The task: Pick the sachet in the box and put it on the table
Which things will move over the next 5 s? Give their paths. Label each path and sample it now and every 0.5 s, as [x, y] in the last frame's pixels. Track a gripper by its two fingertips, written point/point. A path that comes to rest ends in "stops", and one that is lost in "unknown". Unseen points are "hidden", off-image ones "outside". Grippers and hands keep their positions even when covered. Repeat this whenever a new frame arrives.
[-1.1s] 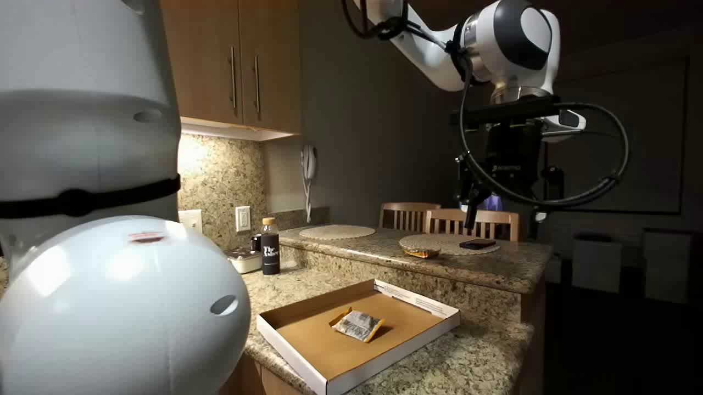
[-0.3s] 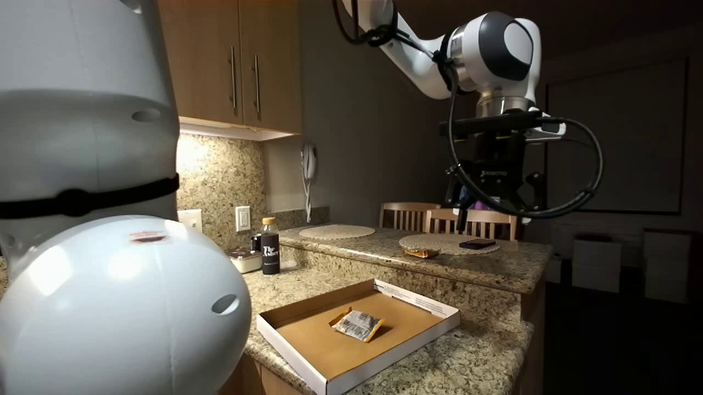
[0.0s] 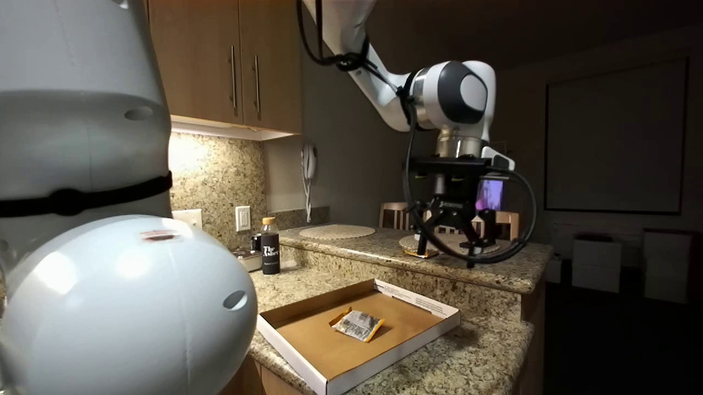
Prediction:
yellow and silver sachet: [357, 325] [357, 325] [357, 325] [357, 325] [357, 325] [357, 325] [357, 325] [357, 325] [357, 321] [355, 316] [353, 308]
gripper: [470, 268]/[424, 256] [391, 287]/[357, 274] [381, 289]/[350, 280] [396, 297]/[362, 290] [398, 314]/[360, 313] [396, 310]/[357, 314] [386, 307]/[348, 310] [362, 306]/[329, 311] [370, 318]/[342, 322] [358, 321]/[346, 323] [355, 312]/[353, 312]

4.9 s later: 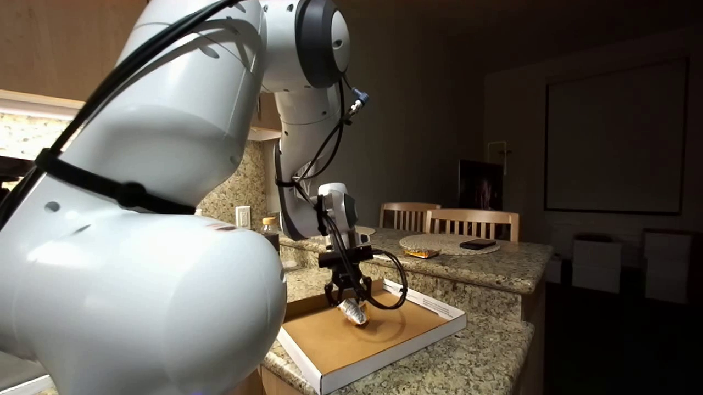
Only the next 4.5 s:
yellow and silver sachet: [353, 312] [355, 288] [358, 264] [373, 224] [406, 199] [420, 244] stops
gripper: [356, 315]/[352, 316] [357, 288]/[351, 289] [360, 265]/[358, 266] [377, 220]/[375, 220] [411, 190]/[407, 190] [415, 184]/[399, 182] [377, 239]/[351, 235] [342, 291]/[313, 288] [303, 283]/[276, 280] [283, 232]/[259, 232]

